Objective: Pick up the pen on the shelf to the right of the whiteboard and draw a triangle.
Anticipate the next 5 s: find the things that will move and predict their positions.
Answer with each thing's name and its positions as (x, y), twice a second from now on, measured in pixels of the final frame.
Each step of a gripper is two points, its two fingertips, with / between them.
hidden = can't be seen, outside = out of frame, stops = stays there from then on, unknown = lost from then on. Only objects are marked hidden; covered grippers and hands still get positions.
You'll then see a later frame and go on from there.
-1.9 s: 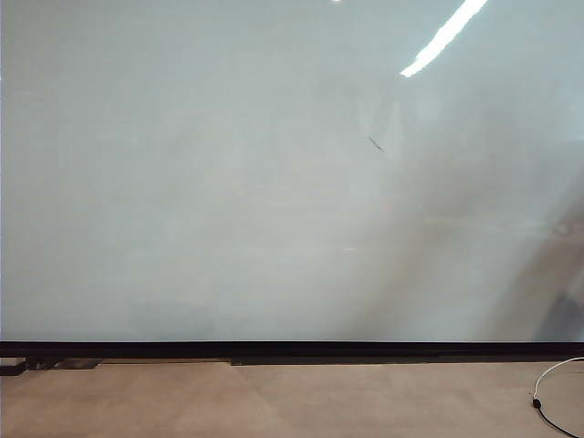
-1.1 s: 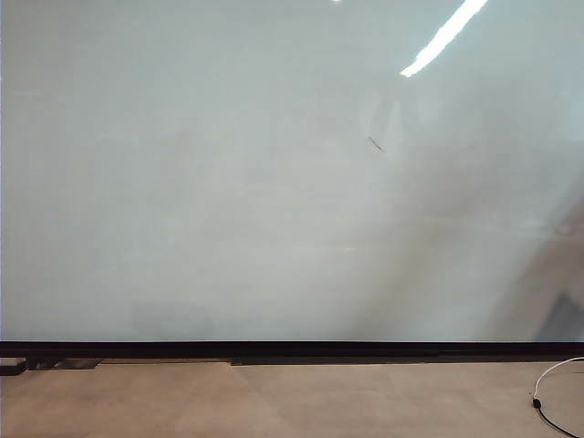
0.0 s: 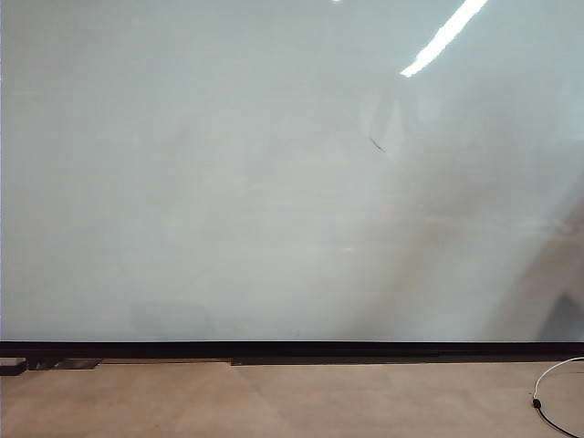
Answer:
black and white marker pen: hidden hidden hidden hidden (509, 42) (408, 77) (345, 101) (342, 106) (349, 107) (347, 111) (334, 124)
robot's right gripper: outside outside outside outside (578, 17)/outside (395, 64)/(401, 64) (353, 114)/(359, 113) (362, 104)/(368, 103) (365, 105)/(371, 105) (364, 111)/(370, 110) (354, 124)/(359, 124)

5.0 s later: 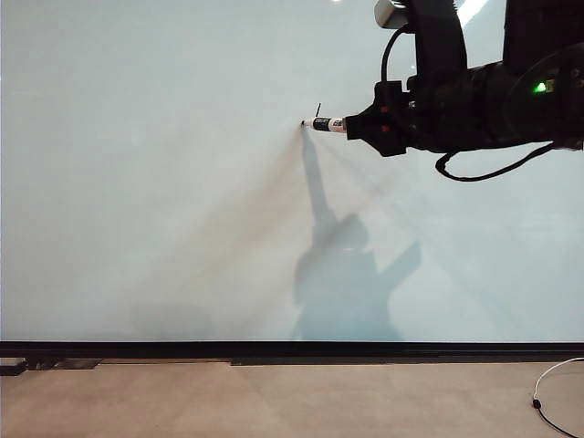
black and white marker pen: (333, 125) (325, 138) (321, 148) (304, 165) (285, 186) (274, 204) (270, 209) (270, 210) (287, 213) (307, 215) (338, 216)
robot's right gripper: (352, 125)/(357, 124) (342, 140)/(348, 139) (336, 149)/(342, 148) (322, 163)/(327, 163) (305, 190)/(310, 190) (293, 203)/(298, 203) (284, 211)/(290, 211) (287, 211)/(292, 211) (307, 217)/(312, 217) (323, 216)/(328, 216) (356, 218)/(361, 217)

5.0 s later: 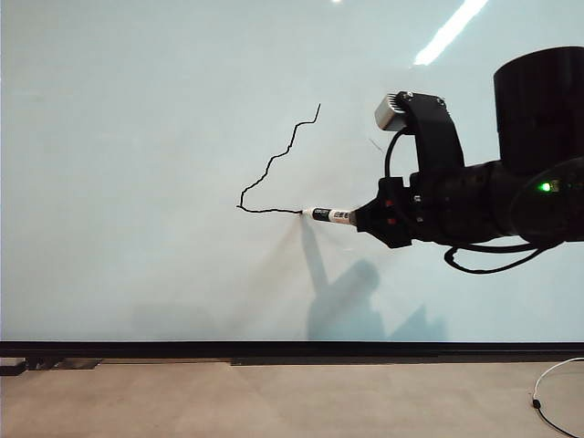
black and white marker pen: (338, 216) (367, 216) (393, 218) (415, 225) (433, 228) (445, 228) (450, 228) (430, 186) (365, 111) (357, 111) (358, 115)
robot's right gripper: (356, 218)/(361, 217) (383, 222)/(389, 221) (414, 222)/(420, 222) (436, 228)/(441, 227) (455, 232)/(461, 232) (467, 228)/(473, 227) (470, 229)/(476, 229) (451, 189)/(457, 188) (379, 103)/(384, 102) (370, 112)/(375, 111) (370, 108)/(375, 108)

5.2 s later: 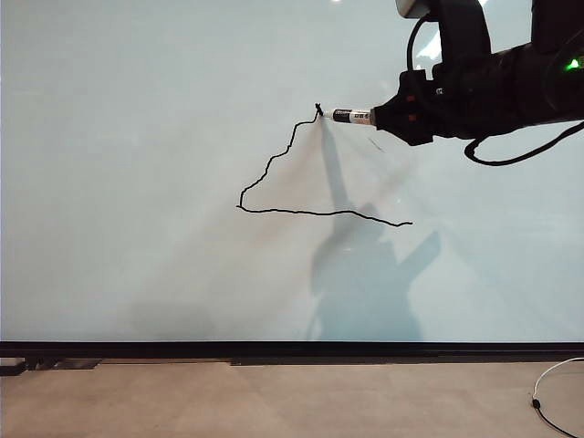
black and white marker pen: (359, 117) (371, 131) (385, 142) (389, 147) (394, 152) (404, 163) (412, 170) (427, 183) (428, 195) (439, 203) (442, 212)
robot's right gripper: (374, 118)/(379, 117) (386, 133)/(391, 132) (403, 143)/(409, 142) (407, 149)/(412, 148) (411, 155)/(416, 154) (421, 165)/(426, 164) (428, 172)/(434, 171) (441, 184)/(447, 183) (442, 196)/(448, 195) (453, 202)/(459, 201) (456, 213)/(462, 212)

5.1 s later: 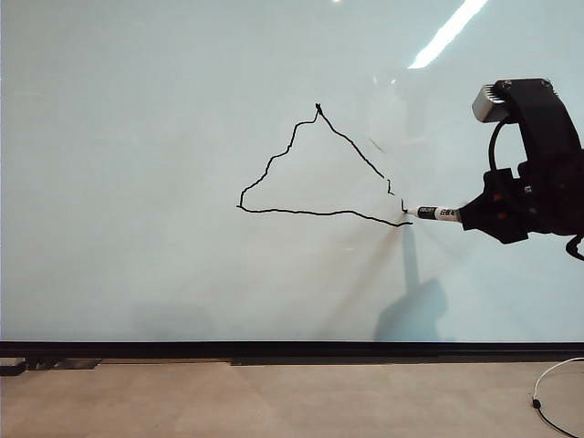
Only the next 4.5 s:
black and white marker pen: (443, 214) (447, 221) (461, 219) (495, 192) (547, 154) (578, 142) (580, 134) hidden hidden hidden
robot's right gripper: (459, 215)/(465, 214) (464, 224)/(470, 223) (470, 225)/(475, 223) (503, 187)/(510, 186) (564, 146)/(571, 144) outside outside outside outside outside

